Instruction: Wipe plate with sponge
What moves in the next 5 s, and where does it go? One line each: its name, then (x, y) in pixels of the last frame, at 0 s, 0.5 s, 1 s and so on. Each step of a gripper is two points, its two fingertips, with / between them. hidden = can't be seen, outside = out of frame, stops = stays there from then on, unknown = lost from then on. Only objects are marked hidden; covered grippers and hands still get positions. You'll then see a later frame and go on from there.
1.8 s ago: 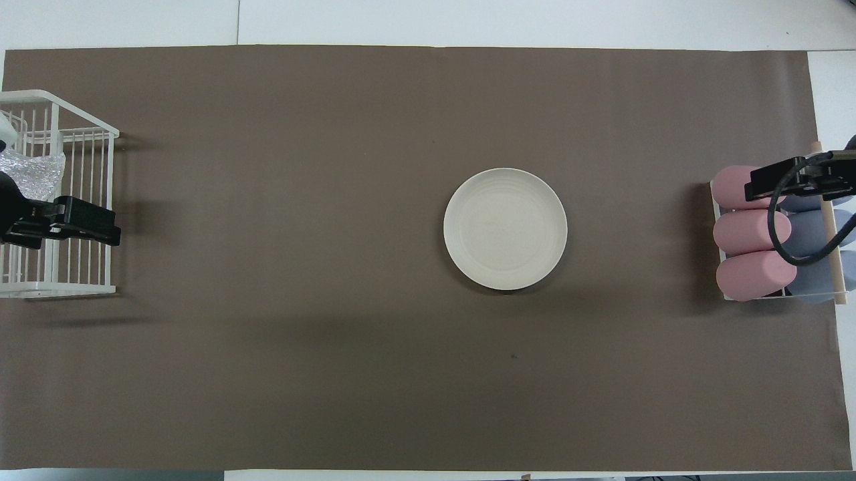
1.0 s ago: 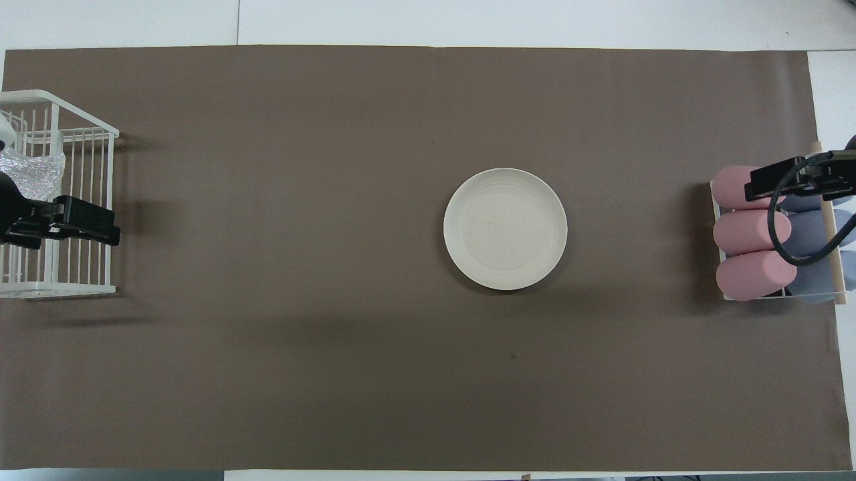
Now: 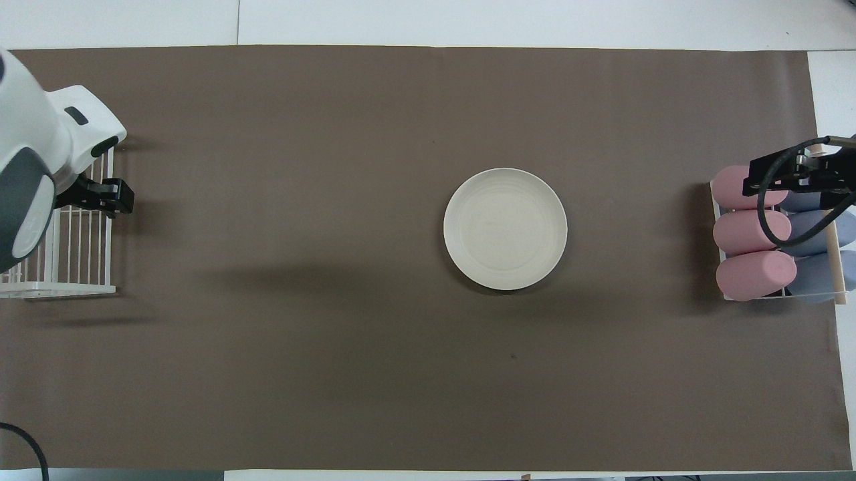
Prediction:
silver mesh sponge: hidden hidden hidden hidden hidden hidden hidden hidden (221, 202) (265, 215) (324, 232)
robot's left gripper: (106, 211)/(25, 206) (76, 183)/outside (80, 189)/(10, 170) (74, 187)/(8, 165) (55, 181)/(15, 169) (35, 175)/(32, 174) (18, 168)/(14, 167) (114, 189)/(111, 190) (199, 189)/(197, 191) (258, 175)/(256, 177) (302, 220)/(301, 222)
robot's right gripper: (821, 199)/(748, 187) (814, 218)/(743, 194) (789, 247)/(727, 201) (737, 263)/(698, 198) (730, 265)/(696, 198) (728, 268)/(696, 201) (707, 276)/(679, 207) (669, 286)/(645, 216) (593, 289)/(581, 215) (517, 310)/(514, 236) (518, 314)/(514, 241)

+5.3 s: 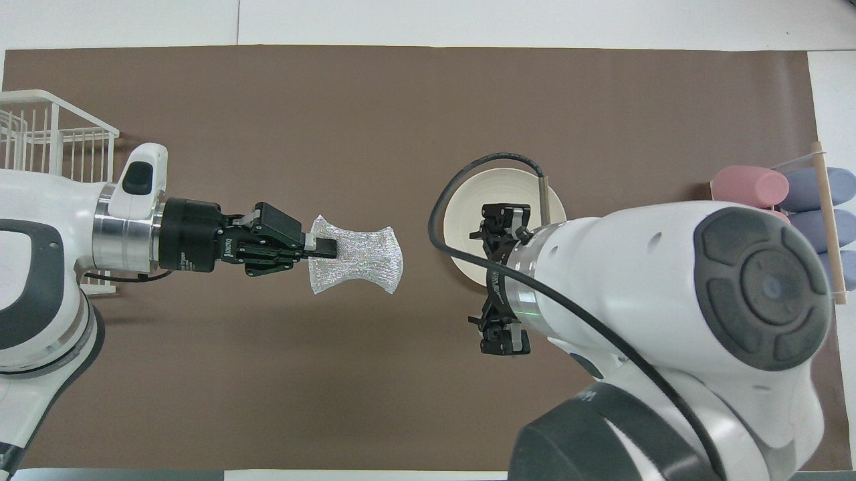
silver mesh sponge: (354, 257) (367, 273) (364, 281) (358, 286) (354, 289) (357, 291) (396, 280) (463, 255) (480, 253) (497, 248) (518, 239)
robot's left gripper: (330, 246)/(330, 248) (344, 266)/(344, 267) (343, 274)/(343, 275) (340, 281)/(339, 282) (335, 284)/(335, 285) (336, 287)/(335, 292) (310, 286)/(293, 303) (245, 274)/(209, 287) (208, 279)/(159, 284) stops
robot's right gripper: (478, 315)/(477, 240) (412, 341)/(412, 268) (396, 346)/(395, 276) (390, 330)/(390, 266) (387, 304)/(387, 289) (387, 300)/(387, 292) (429, 282)/(428, 275) (502, 237)/(500, 232) (501, 244)/(499, 239) (531, 230)/(529, 226) (538, 227)/(536, 223)

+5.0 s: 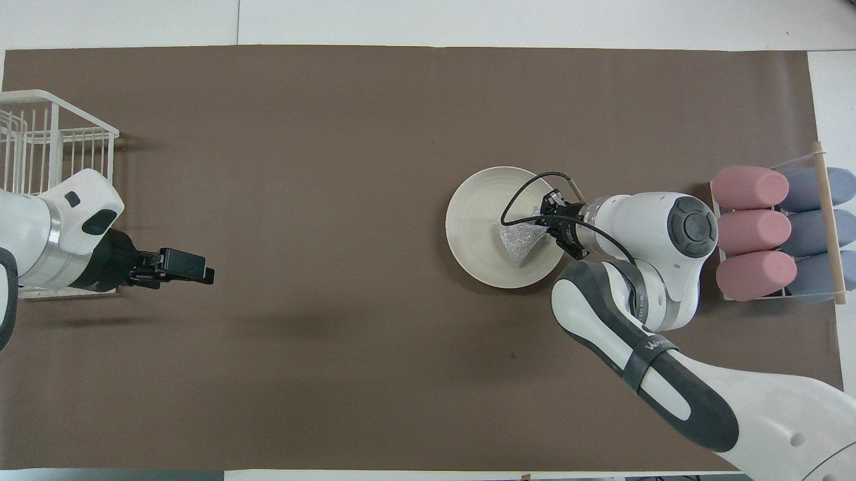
silver mesh sponge: (523, 238) (470, 255) (506, 243) (504, 243) (477, 253) (480, 268) (492, 305) (455, 308) (447, 307) (454, 301) (462, 296)
robot's left gripper: (207, 275)/(157, 281) (207, 275)/(157, 280) (207, 274)/(158, 280) (208, 274)/(158, 280) (210, 272)/(159, 278) (213, 265)/(164, 275) (257, 234)/(231, 262) (301, 224)/(286, 263) (379, 240)/(364, 283) (451, 264)/(433, 307) (450, 277)/(447, 284)
robot's right gripper: (541, 227)/(539, 222) (493, 244)/(491, 240) (527, 228)/(525, 224) (521, 231)/(518, 227) (499, 242)/(497, 237) (508, 256)/(506, 251) (529, 294)/(526, 287) (484, 305)/(482, 298) (485, 304)/(484, 296) (498, 288)/(497, 280) (496, 286)/(494, 279)

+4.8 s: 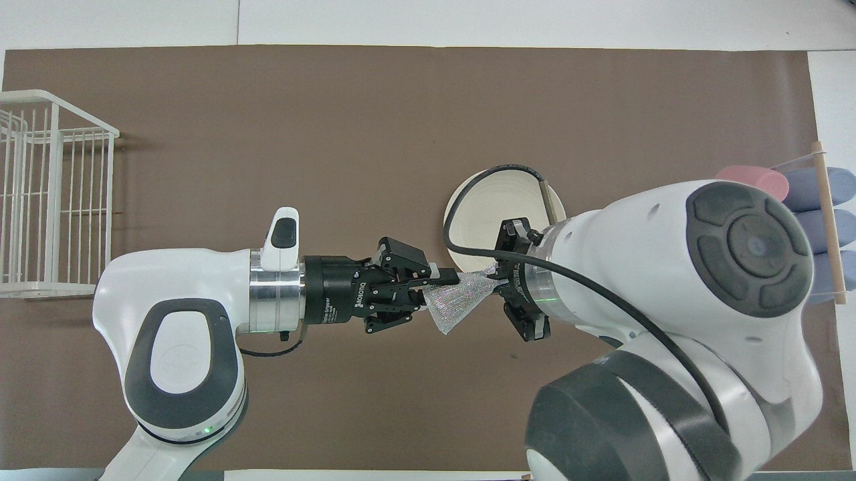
silver mesh sponge: (460, 297) (466, 294) (464, 289) (424, 283) (334, 284) (252, 278) (170, 273) (74, 242) hidden hidden hidden
robot's left gripper: (453, 272)/(444, 295) (448, 277)/(447, 280) (446, 273)/(445, 277) (412, 259)/(411, 262) (313, 271)/(312, 274) (238, 261)/(236, 263) (164, 254)/(161, 255) (66, 222)/(62, 221) (2, 173)/outside (12, 173)/(7, 172) (16, 181)/(11, 180)
robot's right gripper: (496, 286)/(495, 279) (498, 290)/(494, 274) (569, 300)/(536, 240) (693, 271)/(637, 230) (747, 230)/(681, 219) (791, 200)/(718, 203) (795, 200)/(723, 205) (809, 210)/(737, 212) (846, 213)/(774, 214) stops

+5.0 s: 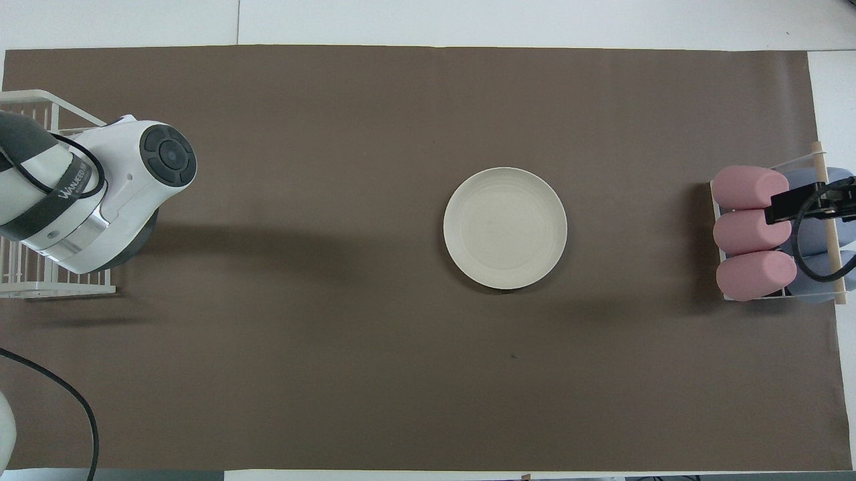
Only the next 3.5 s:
robot's left gripper: (16, 181)/(12, 180) (60, 189)/(9, 184) (83, 189)/(11, 185) (109, 175)/(35, 184) (119, 199)/(44, 214) (121, 223)/(48, 238) (122, 218)/(47, 221) unknown

